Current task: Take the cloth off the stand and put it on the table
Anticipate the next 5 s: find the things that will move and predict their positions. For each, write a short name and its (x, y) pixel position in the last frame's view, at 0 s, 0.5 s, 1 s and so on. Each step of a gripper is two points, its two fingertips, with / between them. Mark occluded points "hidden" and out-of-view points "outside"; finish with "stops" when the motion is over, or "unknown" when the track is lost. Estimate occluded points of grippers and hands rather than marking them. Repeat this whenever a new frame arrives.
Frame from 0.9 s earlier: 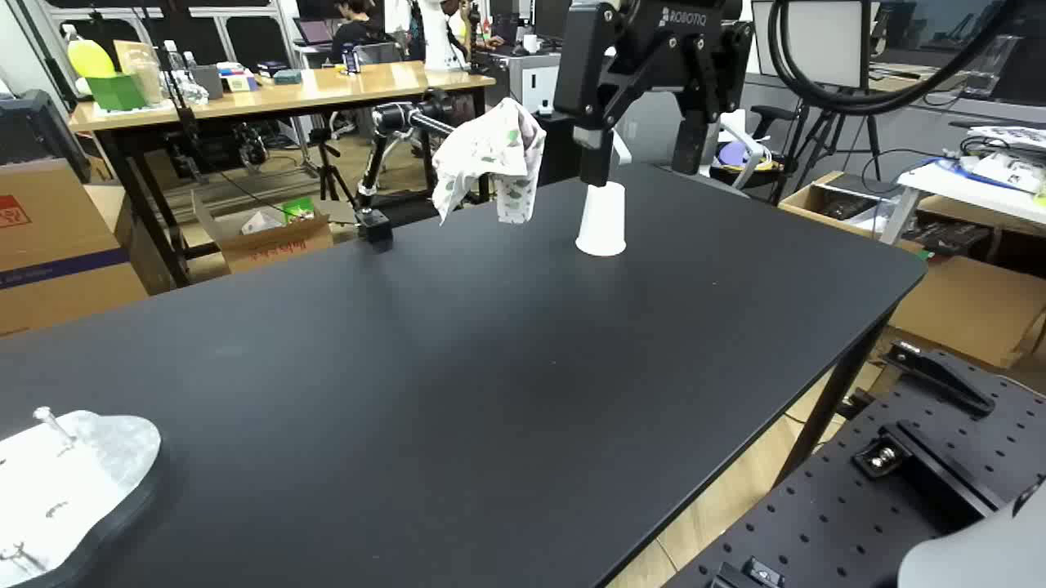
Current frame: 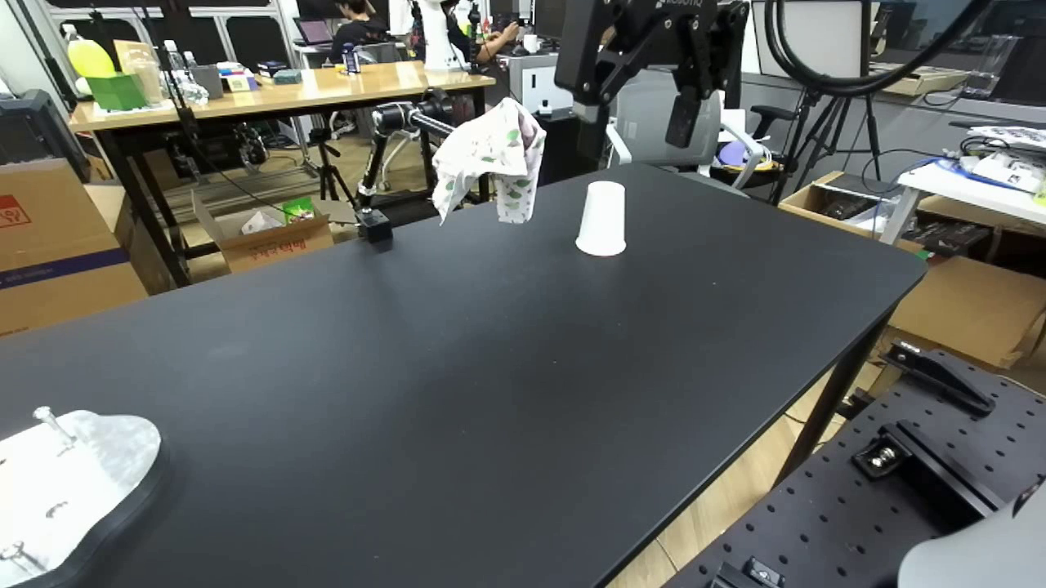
white patterned cloth: (492, 157) (492, 157) (492, 157) (492, 157) (492, 157) (492, 155) (486, 165) (488, 213) (499, 302) (482, 302) (499, 322)
black two-finger gripper: (588, 158)/(680, 147) (558, 100)/(637, 88) (514, 83)/(583, 70) (479, 97)/(543, 85) (496, 109)/(518, 105) (497, 116)/(507, 112) (480, 122)/(491, 117) (485, 174)/(497, 166) (501, 234)/(511, 228) (471, 238)/(481, 232) (461, 269)/(500, 250)

